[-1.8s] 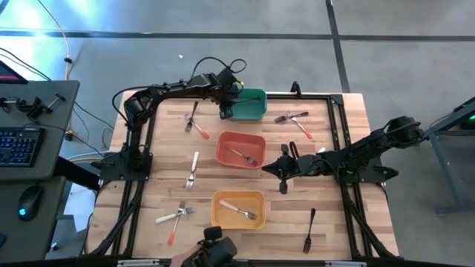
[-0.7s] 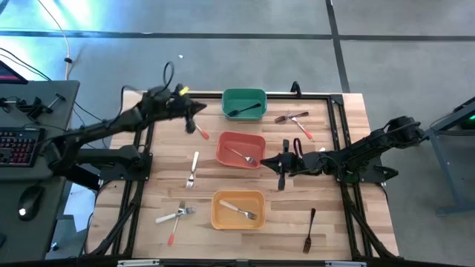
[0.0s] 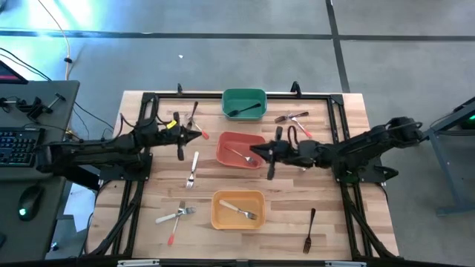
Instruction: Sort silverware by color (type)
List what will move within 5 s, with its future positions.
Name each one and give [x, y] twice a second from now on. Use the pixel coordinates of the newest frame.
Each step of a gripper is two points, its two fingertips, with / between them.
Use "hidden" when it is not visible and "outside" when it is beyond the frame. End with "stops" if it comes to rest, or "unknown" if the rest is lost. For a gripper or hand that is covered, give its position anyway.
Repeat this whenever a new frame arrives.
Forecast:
robot's left gripper: [202, 134]/[202, 134] [201, 148]/[201, 148] [200, 162]/[200, 162] [201, 153]/[201, 153] [200, 118]/[200, 118] [194, 129]/[194, 129] [196, 119]/[195, 124] [195, 118]/[193, 122] [193, 123]/[193, 123] [193, 119]/[193, 119] [207, 136]/[207, 136]
robot's right gripper: [249, 148]/[249, 147] [223, 145]/[226, 138] [219, 148]/[221, 142] [229, 160]/[230, 159] [252, 159]/[252, 159] [262, 154]/[262, 154] [268, 149]/[268, 149] stops

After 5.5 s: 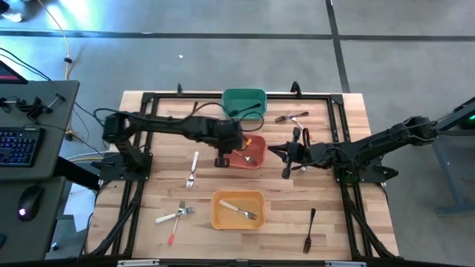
robot's left gripper: [233, 147]/[233, 147] [234, 145]/[234, 146] [234, 145]/[234, 146] [233, 147]/[233, 147] [233, 147]/[233, 149] [245, 148]/[245, 149] [231, 149]/[231, 149] [225, 152]/[225, 153] [224, 156]/[224, 157] [224, 159]/[224, 160] [212, 161]/[212, 161]
robot's right gripper: [268, 148]/[268, 148] [268, 148]/[268, 148] [268, 135]/[268, 135] [268, 132]/[268, 132] [266, 129]/[266, 129] [272, 123]/[272, 123] [282, 118]/[284, 115] [288, 126]/[290, 120] [283, 123]/[285, 118] [280, 120]/[283, 114] [281, 120]/[283, 114]

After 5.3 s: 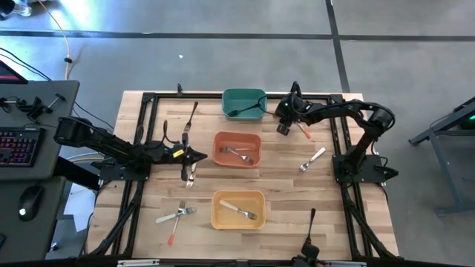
dark metal fork: [290, 116] [290, 114] hidden hidden hidden [246, 107] [246, 109] stops
robot's left gripper: [208, 156]/[208, 157] [208, 156]/[208, 156] [208, 156]/[208, 156] [208, 156]/[208, 156] [208, 156]/[208, 156] [208, 156]/[208, 157] [208, 156]/[208, 157] [208, 157]/[208, 157] [207, 158]/[207, 158] [207, 158]/[207, 158] [206, 179]/[206, 179]
robot's right gripper: [280, 119]/[282, 116] [282, 119]/[282, 119] [275, 106]/[275, 106] [257, 91]/[257, 91] [244, 92]/[244, 92] [246, 95]/[246, 95] [245, 99]/[245, 99] [243, 101]/[245, 97] [239, 100]/[239, 100] [270, 118]/[270, 118] [278, 143]/[278, 143]

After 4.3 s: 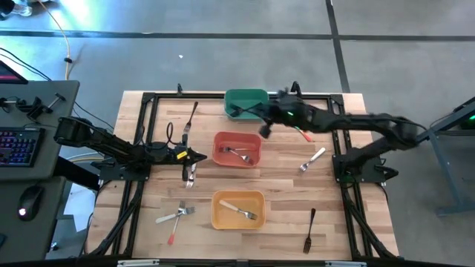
white-handled fork: [175, 215] [175, 215] [175, 215] [175, 215] [175, 215] [175, 215] [175, 213] [186, 202] [192, 193] hidden hidden
robot's left gripper: [207, 158]/[207, 158] [207, 167]/[207, 168] [195, 187]/[195, 188] [176, 203]/[176, 209] [173, 209]/[173, 217] [170, 208]/[171, 214] [171, 209]/[171, 210] [203, 204]/[203, 205] [201, 196]/[201, 196] [200, 192]/[202, 196] [198, 183]/[202, 191]
robot's right gripper: [255, 110]/[255, 110] [278, 135]/[278, 135] [279, 147]/[279, 147] [279, 149]/[279, 149] [279, 149]/[279, 149] [279, 152]/[279, 152] stops

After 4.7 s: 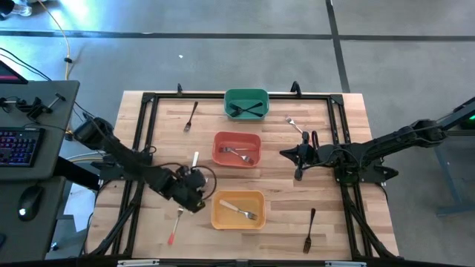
robot's left gripper: [201, 185]/[204, 192] [199, 183]/[203, 190] [202, 181]/[204, 187] [201, 184]/[201, 185] [207, 177]/[207, 177] [232, 201]/[232, 201] [240, 202]/[240, 202] [236, 190]/[235, 193] [205, 138]/[205, 138] [191, 108]/[192, 109] [189, 110]/[192, 114]

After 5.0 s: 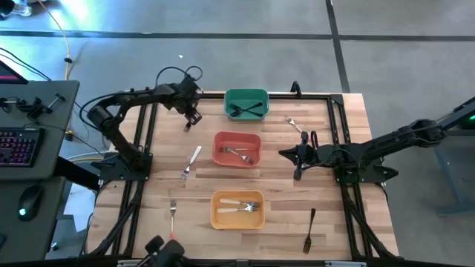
dark metal fork: [191, 117] [192, 117] [192, 115] [199, 105] [239, 95] hidden [245, 108] stops
robot's left gripper: [189, 110]/[192, 114] [188, 116]/[191, 120] [189, 120]/[189, 120] [197, 103]/[198, 103] [234, 98]/[234, 98] [247, 107]/[247, 107] [244, 110]/[244, 110] [238, 106]/[239, 107] [233, 113]/[233, 113] [218, 126]/[218, 126] [213, 129]/[213, 129]
robot's right gripper: [278, 153]/[278, 153] [278, 153]/[278, 153] [278, 153]/[278, 153] [278, 153]/[278, 153] [278, 153]/[278, 153] [278, 153]/[278, 153] [279, 153]/[279, 153] [279, 154]/[279, 154] [285, 156]/[286, 153] [296, 162]/[297, 155] [304, 166]/[305, 160]

